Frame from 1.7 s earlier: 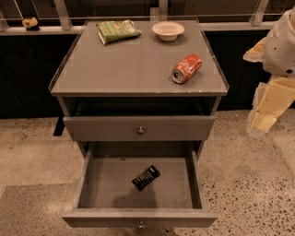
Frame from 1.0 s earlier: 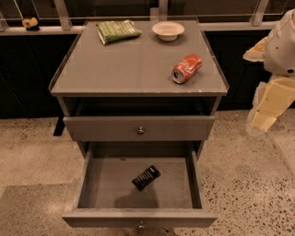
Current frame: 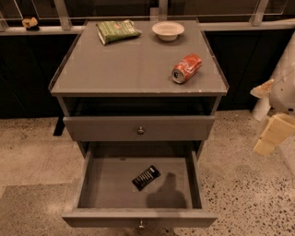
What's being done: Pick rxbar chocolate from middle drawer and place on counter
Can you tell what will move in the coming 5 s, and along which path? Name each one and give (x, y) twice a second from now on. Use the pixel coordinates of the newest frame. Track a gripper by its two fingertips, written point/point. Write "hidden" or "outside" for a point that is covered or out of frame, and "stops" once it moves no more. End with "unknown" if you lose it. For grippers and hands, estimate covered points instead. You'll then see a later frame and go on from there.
robot gripper: (255, 157)/(250, 93) (252, 177)/(250, 115) (249, 189)/(249, 129) (243, 190)/(245, 133) (234, 181)/(234, 129) (212, 178)/(214, 131) (198, 187)/(201, 143) (188, 200)/(191, 157) (180, 212)/(184, 169) (171, 220)/(178, 178) (162, 220)/(174, 180)

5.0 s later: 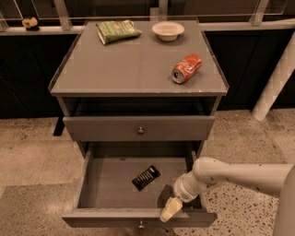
robot gripper: (162, 220)/(174, 180) (161, 215)/(172, 174) (159, 202)/(170, 163) (161, 204)/(171, 167) (160, 207)/(170, 172) (158, 209)/(168, 175) (154, 206)/(166, 171) (150, 203)/(164, 167) (147, 200)/(161, 165) (145, 198)/(159, 163) (141, 199)/(156, 164)

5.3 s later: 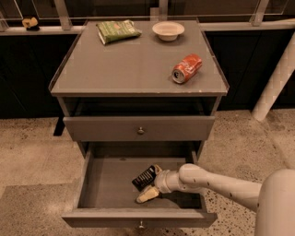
black rxbar chocolate bar: (146, 178) (146, 178) (146, 177) (146, 177) (146, 176) (136, 187) (119, 201) stops
robot gripper: (138, 201)/(155, 165) (138, 198)/(155, 165) (139, 189)/(154, 165) (140, 187)/(153, 166) (141, 184)/(152, 167) (144, 183)/(148, 173) (147, 177)/(147, 173) (147, 175)/(147, 172) (147, 175)/(147, 172) (144, 191)/(155, 158) (143, 197)/(158, 154)

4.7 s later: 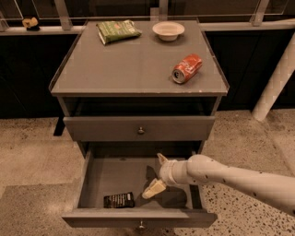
robot gripper: (143, 197)/(158, 154) (143, 197)/(158, 154) (143, 197)/(157, 155) (140, 199)/(154, 157) (130, 204)/(143, 163) (128, 206)/(141, 165) (123, 210)/(133, 170) (119, 210)/(127, 175) (118, 210)/(127, 175) (118, 210)/(125, 176) (118, 209)/(124, 177)

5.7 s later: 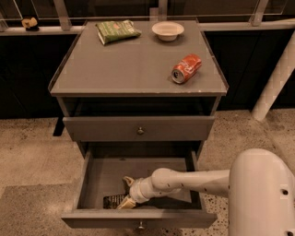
black rxbar chocolate bar: (118, 201) (118, 198) (118, 196) (119, 193) (124, 185) (124, 184) (125, 180) (127, 175) (131, 171) (135, 165) (136, 158)
robot gripper: (117, 209)/(123, 178) (116, 204)/(120, 186) (115, 201)/(118, 187) (116, 199)/(118, 185) (120, 192)/(123, 177) (121, 191)/(123, 176) (121, 188)/(124, 172) (123, 184)/(127, 167) (127, 180)/(130, 162) (131, 175)/(133, 156) (132, 167)/(134, 148)

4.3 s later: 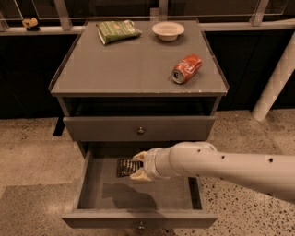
black rxbar chocolate bar: (134, 168) (136, 160) (137, 153) (135, 133) (131, 115) (130, 99) (128, 82) (127, 71) (124, 69) (121, 67) (120, 68)
robot gripper: (130, 177)/(132, 159) (132, 170)/(134, 151) (134, 162)/(136, 142) (130, 144)/(132, 122) (127, 126)/(128, 103) (125, 110)/(126, 86) (124, 93)/(124, 69) (123, 81)/(122, 57) (121, 78)/(121, 55) (119, 75)/(116, 54) (120, 75)/(116, 56)

